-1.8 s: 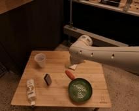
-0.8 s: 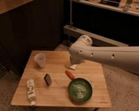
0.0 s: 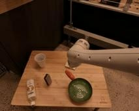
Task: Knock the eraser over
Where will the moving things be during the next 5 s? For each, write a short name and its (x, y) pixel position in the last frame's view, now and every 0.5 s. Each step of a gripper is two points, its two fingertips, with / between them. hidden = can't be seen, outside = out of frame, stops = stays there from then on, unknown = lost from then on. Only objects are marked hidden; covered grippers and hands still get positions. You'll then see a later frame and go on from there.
robot's right gripper: (70, 67)/(75, 64) (70, 66)/(71, 66) (68, 67)/(70, 66) (66, 67)/(68, 66) (63, 66)/(65, 65) (62, 66)/(63, 65) (62, 66)/(63, 65) (62, 65)/(63, 64) (61, 64)/(62, 64) (60, 64)/(61, 63) (60, 63)/(61, 63)

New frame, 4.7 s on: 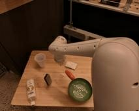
robot's right gripper: (60, 64)/(61, 63) (59, 63)/(60, 62) (59, 63)/(60, 62) (58, 65)/(59, 64) (56, 67)/(57, 66) (54, 68)/(54, 67) (52, 70)/(52, 69) (51, 71)/(52, 69) (51, 70)/(52, 70) stops

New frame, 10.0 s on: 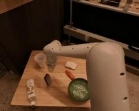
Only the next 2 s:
robot's right gripper: (50, 71)/(51, 70) (50, 71)/(51, 70) (50, 71)/(50, 70) (49, 71)/(50, 71) (49, 73)/(49, 72)

